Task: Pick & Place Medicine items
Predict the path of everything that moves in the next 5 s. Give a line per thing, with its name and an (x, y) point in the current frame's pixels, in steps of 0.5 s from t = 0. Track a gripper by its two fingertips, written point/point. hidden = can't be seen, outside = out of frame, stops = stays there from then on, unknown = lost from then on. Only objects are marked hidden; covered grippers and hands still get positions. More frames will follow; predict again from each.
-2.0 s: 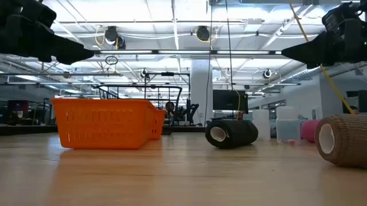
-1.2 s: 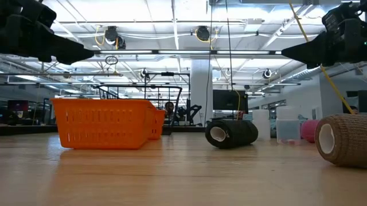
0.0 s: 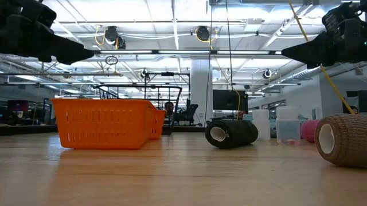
robot's right gripper: (283, 56)/(283, 56) (283, 56)/(283, 56) (283, 56)/(283, 56) (283, 56)/(283, 56) (283, 56)/(283, 56) (283, 56)/(283, 56) (283, 50)/(283, 50) (283, 37)/(283, 37) (274, 48)/(278, 49) (268, 86)/(271, 85) (277, 119)/(283, 117)

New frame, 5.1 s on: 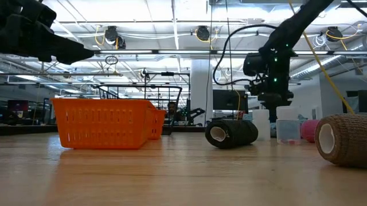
blue patterned hospital gown: (278, 125) (278, 125) (278, 124) (276, 123) (274, 121) (271, 118) (267, 113) (270, 123) stops
robot's right gripper: (277, 122)/(282, 118) (286, 124)/(291, 121) (282, 116)/(290, 113) (292, 139)/(301, 136) (298, 138)/(298, 138) (265, 113)/(265, 113) (257, 97)/(257, 97) (259, 123)/(262, 123) (265, 99)/(261, 100) (278, 132)/(269, 122) (282, 142)/(279, 137)

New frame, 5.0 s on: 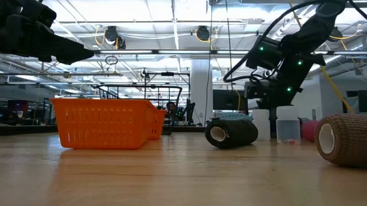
blue patterned hospital gown: (267, 124) (263, 117) (248, 102) (228, 84) (228, 84) (228, 86) (226, 89) stops
robot's left gripper: (95, 54)/(84, 48) (95, 54)/(84, 48) (95, 54)/(84, 48) (96, 53)/(85, 48) (92, 23)/(75, 3) (96, 42)/(94, 20) (119, 42)/(123, 26) (181, 29)/(185, 31) (200, 61)/(200, 75) (205, 61)/(205, 75) (211, 62)/(211, 72)
robot's right gripper: (282, 142)/(279, 137) (268, 123)/(268, 122) (244, 67)/(245, 67) (239, 55)/(239, 54) (239, 54)/(239, 54) (240, 58)/(241, 58) (237, 60)/(237, 60) (234, 57)/(234, 57) (234, 58)/(234, 58) (234, 57)/(234, 57) (232, 48)/(232, 48)

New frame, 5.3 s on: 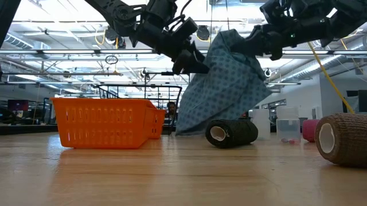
blue patterned hospital gown: (224, 89) (224, 85) (225, 67) (227, 48) (229, 27) (231, 5) (235, 2) (232, 4) (228, 5) (225, 5) (220, 6)
robot's left gripper: (211, 62)/(212, 71) (211, 65)/(211, 69) (206, 61)/(208, 63) (188, 36)/(192, 31) (205, 22)/(200, 9) outside outside outside outside (216, 3)/outside (215, 3)/outside
robot's right gripper: (233, 48)/(233, 48) (233, 44)/(233, 44) (235, 37)/(234, 37) outside outside outside outside outside outside outside outside

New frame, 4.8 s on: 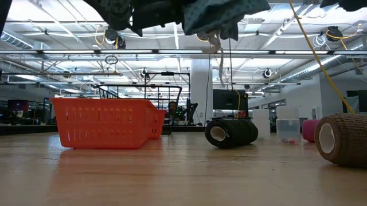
blue patterned hospital gown: (224, 6) (216, 8) (207, 10) (186, 28) (157, 57) (141, 81) (144, 93) (146, 99) (151, 102) (158, 104) (155, 94)
black wire basket: (139, 110) (139, 110) (139, 110) (139, 110) (139, 110) (139, 110) (139, 110) (143, 110) (149, 109) (157, 108) (162, 108)
orange plastic basket: (104, 124) (104, 124) (104, 124) (104, 124) (104, 124) (104, 124) (104, 124) (101, 123) (91, 123) (79, 122) (70, 122)
robot's left gripper: (215, 9)/outside outside outside outside (143, 30)/(143, 30) (147, 55)/(147, 56) (146, 68)/(146, 68) (153, 82)/(154, 83) (158, 100)/(158, 101) (161, 90)/(164, 91) (161, 56)/(164, 49)
robot's right gripper: outside outside outside outside (240, 11)/(243, 14) (234, 22)/(238, 24) (235, 23)/(238, 25) (235, 24)/(238, 26) stops

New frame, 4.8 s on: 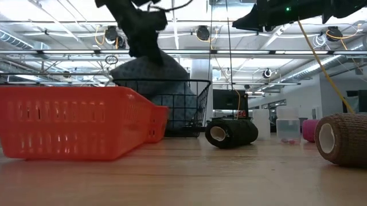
blue patterned hospital gown: (155, 93) (156, 95) (156, 95) (158, 102) (159, 109) (161, 116) (157, 115) stops
orange plastic basket: (71, 122) (68, 122) (68, 122) (66, 122) (64, 122) stops
robot's left gripper: (160, 69)/(163, 65) (167, 35)/(167, 29) (157, 78)/(160, 79) (169, 76)/(169, 75) (179, 92)/(179, 92) (168, 125)/(169, 125) (162, 123)/(162, 123) (168, 63)/(168, 63) (137, 34)/(137, 34) (119, 43)/(119, 41) (119, 44)/(119, 43)
robot's right gripper: (235, 26)/(239, 27) (235, 28)/(238, 29) (235, 27)/(238, 29) (235, 27)/(238, 29) (235, 28)/(238, 29) (235, 28)/(238, 29) (235, 28)/(238, 29) (235, 29)/(238, 31) (240, 27)/(242, 29) (263, 8)/(256, 17) (303, 47)/(295, 55)

